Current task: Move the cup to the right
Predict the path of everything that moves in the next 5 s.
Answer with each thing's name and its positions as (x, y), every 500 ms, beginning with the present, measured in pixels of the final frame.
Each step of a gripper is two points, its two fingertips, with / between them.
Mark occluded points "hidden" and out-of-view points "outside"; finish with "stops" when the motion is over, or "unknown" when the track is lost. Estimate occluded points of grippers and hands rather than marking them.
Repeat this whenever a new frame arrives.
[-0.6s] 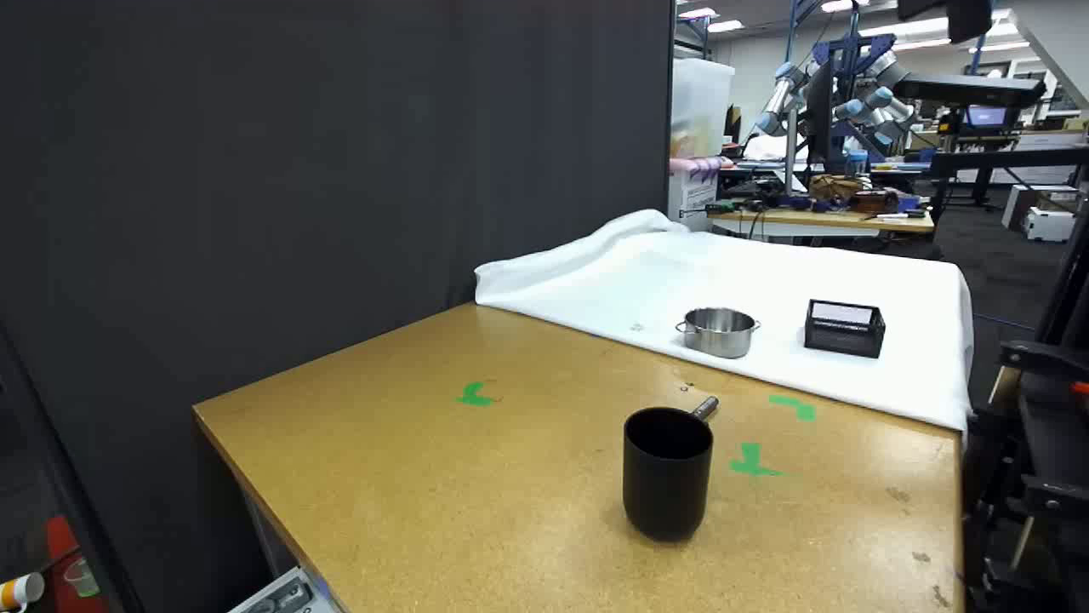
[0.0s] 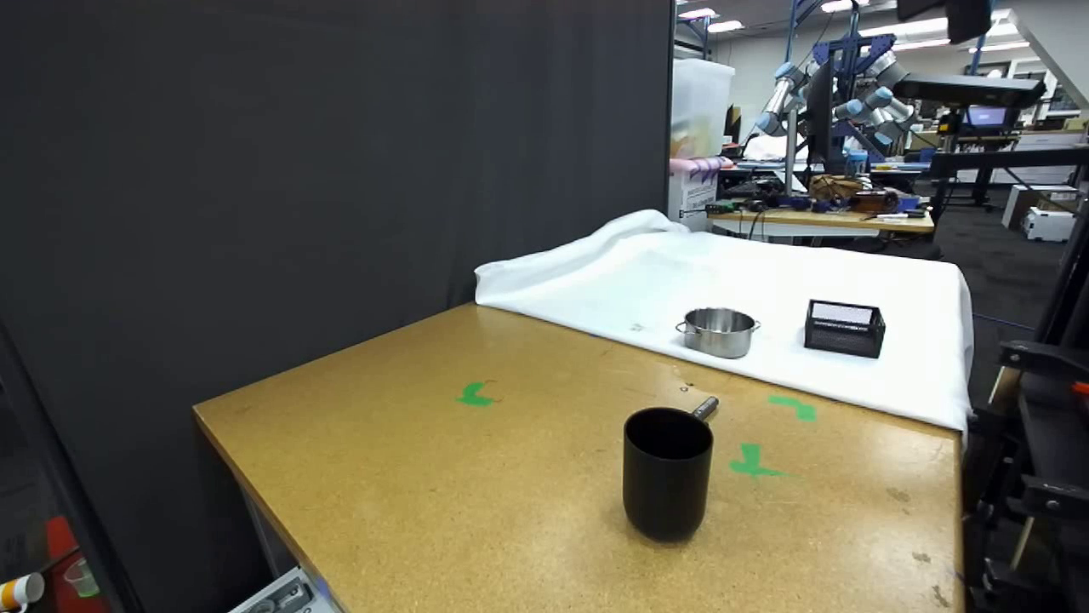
gripper: (959, 40)/(920, 17) (957, 49)/(924, 29) (849, 149)/(855, 153) (774, 303)/(825, 337) (715, 342)/(797, 380) (715, 345)/(800, 384) (694, 422)/(802, 461) (673, 435)/(772, 470) (673, 429)/(767, 460) (670, 469)/(751, 499) (681, 490)/(713, 503)

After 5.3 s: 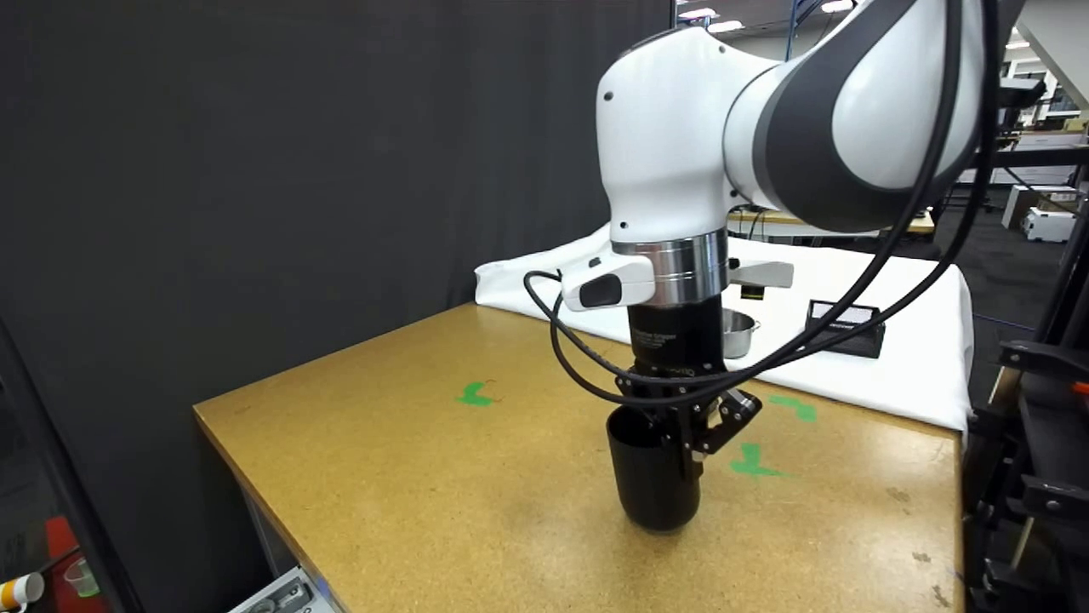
black cup: (655, 467) (689, 404) (721, 383) (752, 366) (778, 356) (785, 367) (793, 379) (798, 387) stops
gripper: (682, 473)/(688, 475) (711, 413)/(716, 416) (763, 375)/(767, 377) (772, 367)/(776, 369) (797, 362)/(800, 364) (810, 391)/(814, 394) (801, 394)/(811, 402) (783, 384)/(821, 411) (782, 361)/(834, 399) (775, 339)/(831, 377) (796, 302)/(864, 335)

